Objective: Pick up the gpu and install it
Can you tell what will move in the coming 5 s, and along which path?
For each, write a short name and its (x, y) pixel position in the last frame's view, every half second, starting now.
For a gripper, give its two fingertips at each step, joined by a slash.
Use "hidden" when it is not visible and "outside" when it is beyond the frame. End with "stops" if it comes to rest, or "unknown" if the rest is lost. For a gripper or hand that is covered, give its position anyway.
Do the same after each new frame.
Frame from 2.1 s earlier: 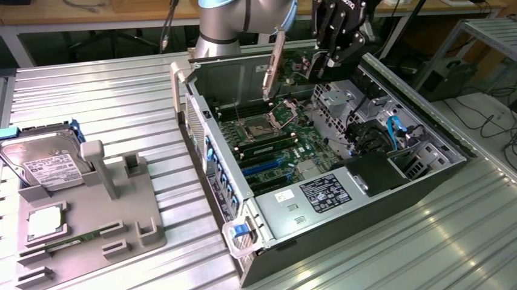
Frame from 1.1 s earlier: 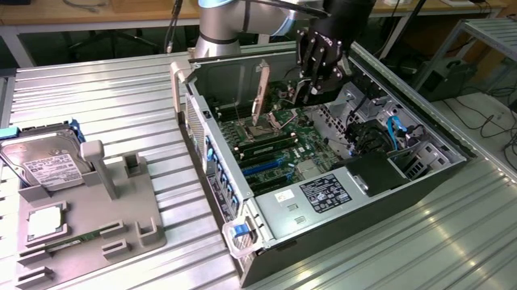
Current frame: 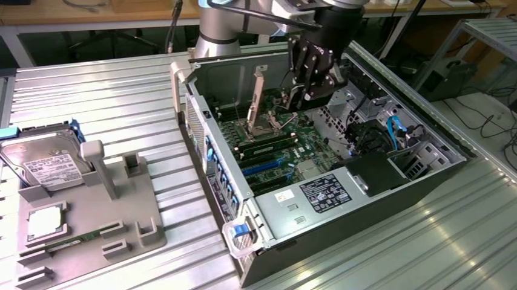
graphics card with metal bracket: (288, 101) (285, 105) (282, 109) (281, 112) (281, 115) (280, 117) (279, 120) (277, 121) (276, 122) stops
gripper: (296, 100)/(301, 107) (292, 105)/(297, 111) (291, 109)/(295, 115) (290, 111)/(295, 117) (288, 113)/(293, 120) (287, 117)/(291, 123) (286, 119)/(290, 125) (286, 119)/(290, 126) (283, 121)/(288, 127) stops

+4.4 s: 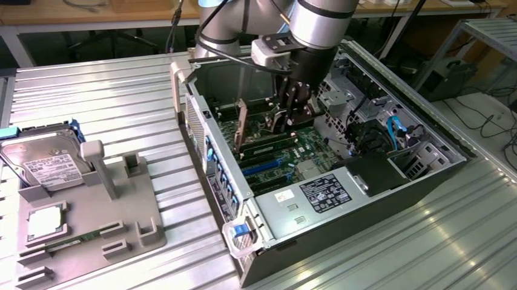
graphics card with metal bracket: (275, 123) (274, 125) (273, 127) (272, 129) (271, 130) (270, 132) (269, 134) (269, 136) (269, 138) (270, 141) (268, 144)
gripper: (282, 123)/(286, 129) (282, 124)/(286, 131) (282, 126)/(286, 132) (279, 128)/(284, 135) (278, 130)/(282, 137) (276, 133)/(280, 139) (275, 135)/(280, 142) (276, 138)/(280, 144) (275, 139)/(280, 146) (277, 143)/(281, 150) (275, 145)/(279, 152)

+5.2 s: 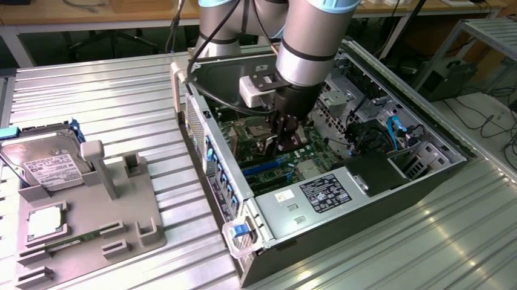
graphics card with metal bracket: (267, 145) (265, 147) (263, 150) (262, 154) (261, 155) stops
gripper: (274, 146)/(278, 153) (271, 149)/(275, 156) (270, 152)/(274, 159) (270, 154)/(273, 161) (268, 155)/(272, 162) stops

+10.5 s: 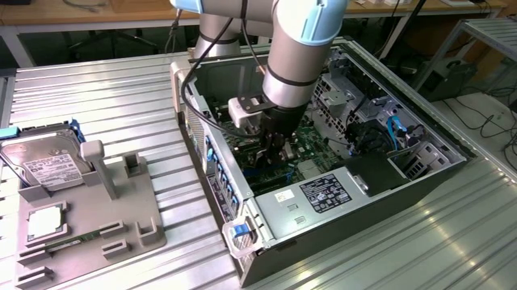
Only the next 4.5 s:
gripper: (265, 159)/(268, 166) (264, 160)/(268, 166) (264, 160)/(268, 167) (264, 162)/(267, 168) (264, 162)/(267, 169) (264, 161)/(268, 168) (265, 153)/(271, 163) (268, 146)/(273, 156) (269, 141)/(275, 151) (270, 142)/(275, 149)

